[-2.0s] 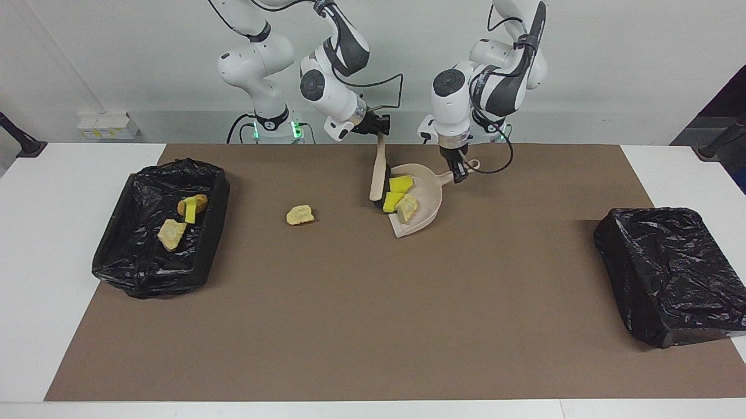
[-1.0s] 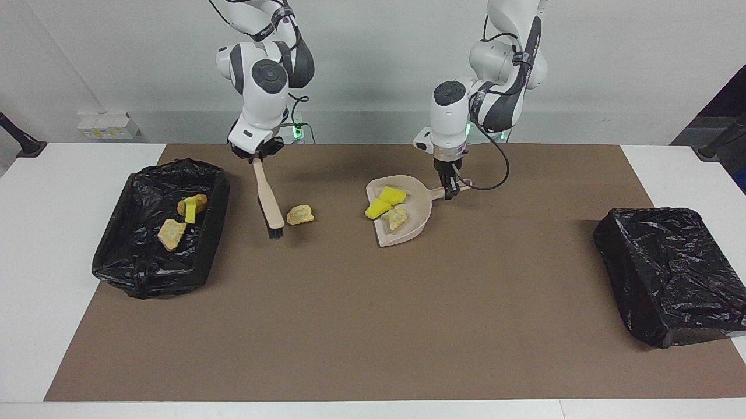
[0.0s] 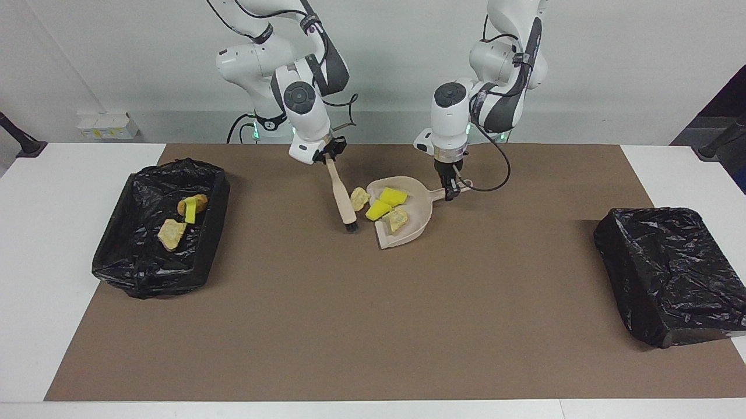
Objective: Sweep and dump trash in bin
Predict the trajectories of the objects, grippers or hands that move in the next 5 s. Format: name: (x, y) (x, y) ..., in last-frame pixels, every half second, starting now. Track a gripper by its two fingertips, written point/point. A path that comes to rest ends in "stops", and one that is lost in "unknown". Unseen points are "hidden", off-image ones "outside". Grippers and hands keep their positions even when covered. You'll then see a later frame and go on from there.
beige hand brush: (342, 194) (370, 185) (380, 178) (374, 175) (361, 167) (347, 166) (341, 168) (358, 170) (390, 182) (384, 187) (384, 188)
beige dustpan: (406, 210) (408, 211) (410, 211) (412, 211) (413, 212) (428, 217) (489, 230) (535, 235) (688, 233) (718, 237) (726, 233)
small bread piece: (359, 198) (385, 191) (394, 189) (395, 189) (394, 192) (408, 196) (463, 206) (503, 210) (642, 209) (677, 218) (658, 232)
large yellow sponge piece: (393, 197) (405, 193) (412, 195) (414, 196) (415, 198) (430, 203) (489, 215) (533, 218) (678, 211) (721, 215) (713, 217)
small yellow sponge piece: (379, 210) (395, 204) (402, 203) (402, 204) (399, 207) (415, 211) (474, 222) (519, 226) (668, 224) (706, 231) (686, 239)
croissant piece: (396, 220) (399, 220) (402, 221) (403, 222) (403, 223) (418, 229) (479, 243) (528, 247) (693, 245) (730, 250) (713, 250)
robot's left gripper: (445, 193)/(448, 201) (447, 194)/(450, 201) (450, 196)/(453, 203) (454, 199)/(456, 207) (457, 203)/(459, 210) (478, 212)/(481, 220) (554, 220)/(560, 229) (644, 208)/(655, 217) (737, 201)/outside outside outside
robot's right gripper: (326, 162)/(333, 159) (356, 151)/(364, 148) (363, 147)/(371, 144) (351, 142)/(358, 139) (335, 127)/(344, 125) (321, 124)/(330, 123) (346, 127)/(355, 127) (386, 143)/(394, 143) (383, 148)/(390, 148) (377, 154)/(385, 154) (377, 154)/(385, 154)

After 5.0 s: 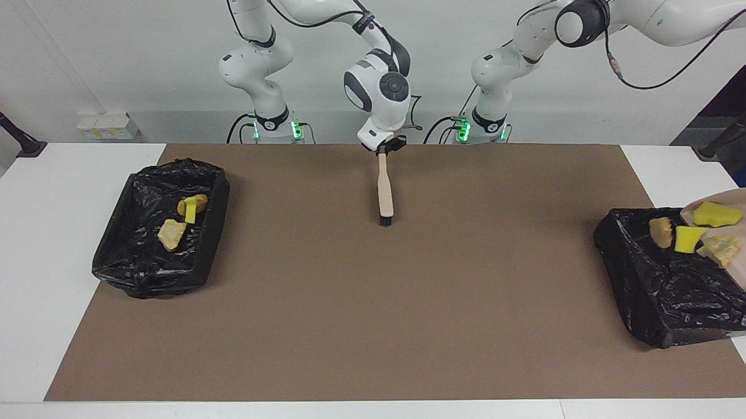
beige dustpan: (725, 233) (734, 230) (674, 237) (605, 251) (526, 272) (442, 283) (417, 283) (401, 295) (394, 303) stops
small bread piece: (661, 232) (630, 230) stops
large yellow sponge piece: (717, 214) (679, 246) (684, 242) stops
small yellow sponge piece: (689, 239) (656, 241) hidden (656, 242) stops
croissant piece: (719, 248) (655, 267) stops
robot's left gripper: outside outside outside (671, 229)/(677, 241) (530, 240)/(539, 249) (444, 232)/(456, 236) (408, 232)/(419, 233) (387, 249)/(398, 249) (377, 254)/(398, 253) (401, 255)/(436, 256) (509, 226)/(549, 232)
robot's right gripper: (377, 154)/(385, 154) (378, 158)/(385, 158) (373, 158)/(390, 157) (360, 167)/(390, 165) (309, 192)/(343, 192) (236, 195)/(274, 196) (196, 162)/(237, 164) (160, 128)/(206, 133) (162, 138)/(206, 141) (166, 144)/(208, 147) (163, 144)/(205, 147)

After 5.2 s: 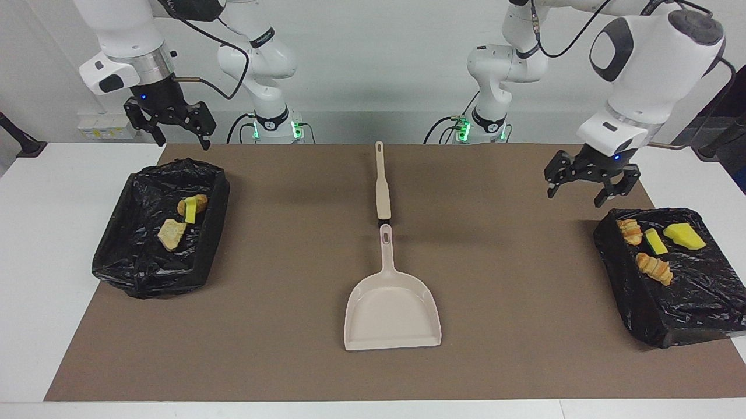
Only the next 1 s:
robot's left gripper: (551, 197)/(594, 205) (578, 143)/(623, 152) (582, 141)/(627, 149)

